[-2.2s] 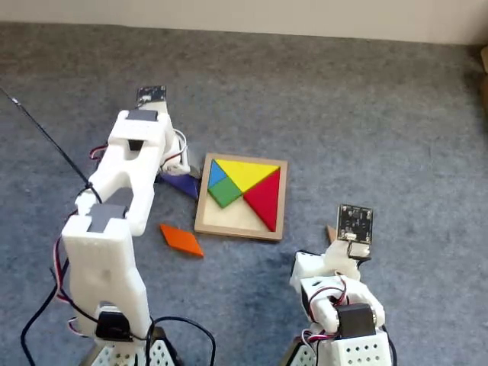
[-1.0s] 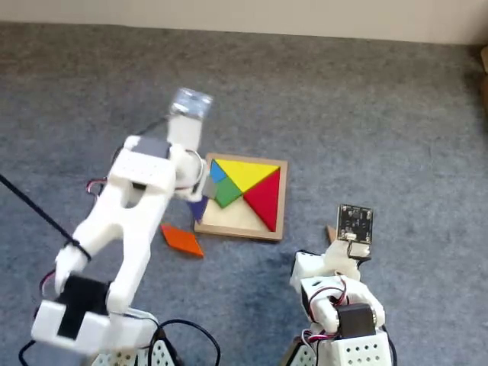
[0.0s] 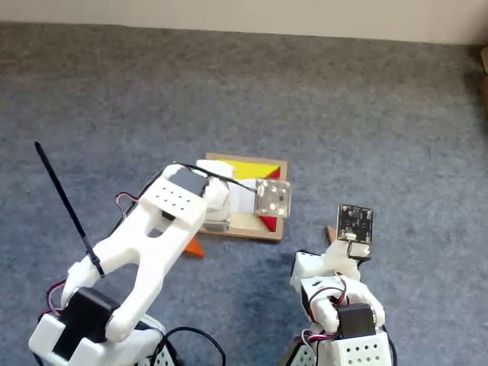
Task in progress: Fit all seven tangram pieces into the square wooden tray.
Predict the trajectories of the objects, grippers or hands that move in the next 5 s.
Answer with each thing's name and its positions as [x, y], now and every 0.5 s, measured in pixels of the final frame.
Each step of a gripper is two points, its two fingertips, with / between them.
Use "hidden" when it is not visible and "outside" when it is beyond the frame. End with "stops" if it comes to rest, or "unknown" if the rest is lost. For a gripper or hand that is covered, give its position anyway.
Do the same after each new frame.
purple triangle: [209, 218] [212, 224] [214, 234] [216, 236] [218, 231] [220, 224] [226, 204] [226, 204] [227, 207] stops
small blue triangle: hidden [216, 174] hidden hidden hidden [217, 169] [221, 162] hidden hidden [221, 162] [221, 162]
left gripper: [210, 205]/[217, 230] [214, 210]/[215, 238] [214, 213]/[215, 237] [212, 215]/[214, 237] [207, 217]/[214, 239] [202, 217]/[212, 236] [193, 192]/[204, 203] [195, 200]/[205, 212] [200, 201]/[210, 207] [198, 194]/[207, 200] [216, 211]/[227, 219]

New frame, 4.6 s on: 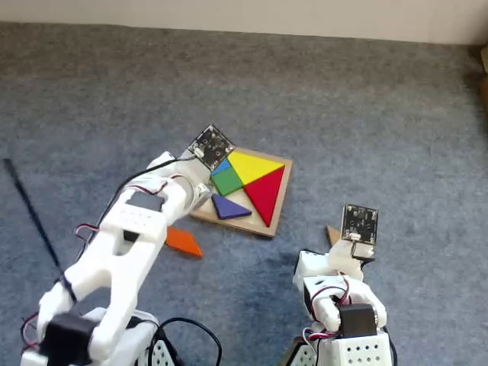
purple triangle: [227, 207] [228, 208] [220, 204] [214, 201] stops
orange parallelogram: [181, 240] [181, 240] [181, 240] [181, 240] [181, 240] [181, 240] [182, 239] [183, 233] [194, 222] [222, 214] [237, 215]
left gripper: [197, 193]/[206, 199] [221, 215]/[232, 223] [195, 207]/[205, 216] [171, 206]/[181, 215] [159, 227]/[173, 243] [165, 232]/[181, 263] [175, 229]/[185, 255] [179, 225]/[184, 246] [190, 213]/[194, 235] [217, 204]/[218, 227] [233, 203]/[231, 227]

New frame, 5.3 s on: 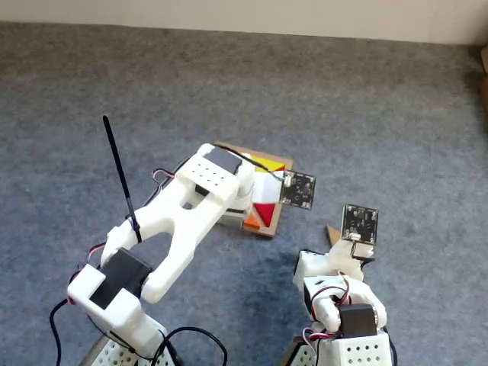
left gripper: [235, 201]/[232, 226] [222, 183]/[225, 207] [202, 190]/[214, 210] [193, 199]/[207, 217] [188, 206]/[203, 222] [176, 213]/[192, 226] [154, 218]/[171, 226] [137, 225]/[154, 229] [134, 242]/[152, 246] [131, 248]/[150, 254] [131, 255]/[150, 262]
right gripper: [323, 265]/[334, 266] [323, 265]/[334, 266] [323, 265]/[334, 266] [323, 265]/[334, 266] [323, 265]/[334, 266] [323, 265]/[334, 267] [323, 266]/[334, 268] [323, 267]/[334, 268] [323, 267]/[334, 268] [358, 267]/[368, 271] [351, 258]/[361, 260]

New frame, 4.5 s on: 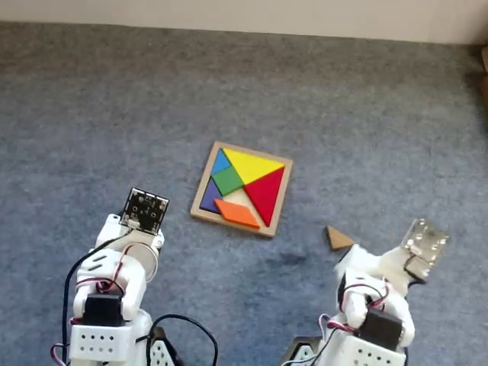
orange parallelogram: [238, 213] [238, 213] [238, 213] [238, 213] [238, 213] [238, 213] [237, 213] [238, 209] [239, 203] [241, 202] [244, 204]
left gripper: [131, 248]/[150, 254] [131, 255]/[150, 262] [131, 263]/[150, 270] [131, 271]/[150, 278] stops
right gripper: [358, 267]/[368, 271] [351, 258]/[361, 260] [344, 249]/[355, 249] [336, 239]/[348, 237] [272, 218]/[283, 214] [234, 213]/[245, 207] [232, 216]/[242, 210] [239, 216]/[249, 211] [242, 214]/[253, 208] stops

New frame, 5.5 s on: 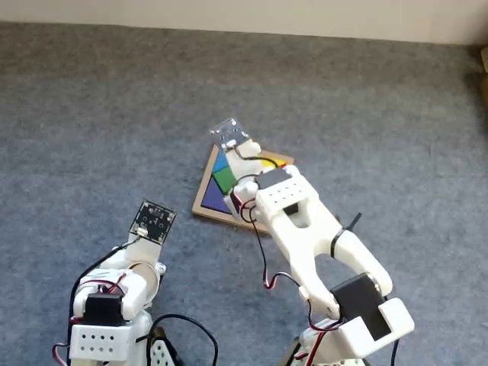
orange parallelogram: [250, 204] [254, 206] [255, 211] [255, 217] [252, 215] [251, 213] [250, 212] stops
right gripper: [246, 207]/[257, 201] [248, 185]/[258, 181] [250, 199]/[260, 194] [245, 211]/[255, 205] [242, 206]/[252, 201] [246, 210]/[255, 204] [249, 214]/[259, 208] [251, 216]/[261, 210] [249, 215]/[259, 210] [244, 207]/[254, 201] [249, 217]/[258, 212]

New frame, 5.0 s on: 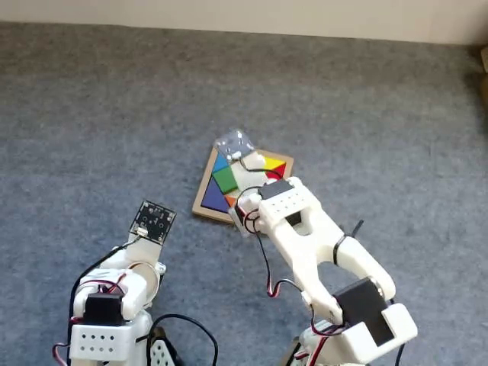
right gripper: [249, 217]/[258, 212] [280, 223]/[290, 217] [320, 239]/[332, 230] [326, 251]/[345, 236] [323, 258]/[348, 239] [326, 245]/[350, 230] [321, 238]/[350, 230] [317, 239]/[347, 235] [319, 246]/[346, 236] [322, 252]/[346, 236] [326, 249]/[348, 235]

